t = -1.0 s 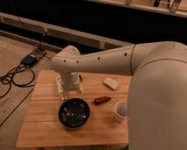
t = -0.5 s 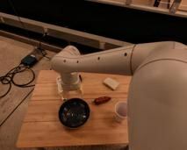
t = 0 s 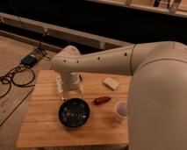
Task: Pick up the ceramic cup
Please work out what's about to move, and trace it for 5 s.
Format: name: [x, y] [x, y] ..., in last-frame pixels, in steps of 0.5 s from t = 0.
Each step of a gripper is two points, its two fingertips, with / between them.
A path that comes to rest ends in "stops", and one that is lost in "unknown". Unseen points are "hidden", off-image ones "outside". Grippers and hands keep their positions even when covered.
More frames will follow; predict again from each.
translucent white cup: [123, 111] [123, 111] [123, 111] [123, 111] [123, 111] [123, 111] [123, 111] [123, 111] [122, 111] [121, 110] [121, 108]
robot's right gripper: [64, 99]/[83, 97] [64, 99]/[83, 97] [64, 99]/[83, 97] [67, 98]/[85, 96] [80, 96]/[98, 96] [94, 100]/[112, 102] [101, 104]/[119, 106] [105, 106]/[123, 110] [106, 108]/[121, 111] [112, 110]/[115, 111] [112, 107]/[113, 107]

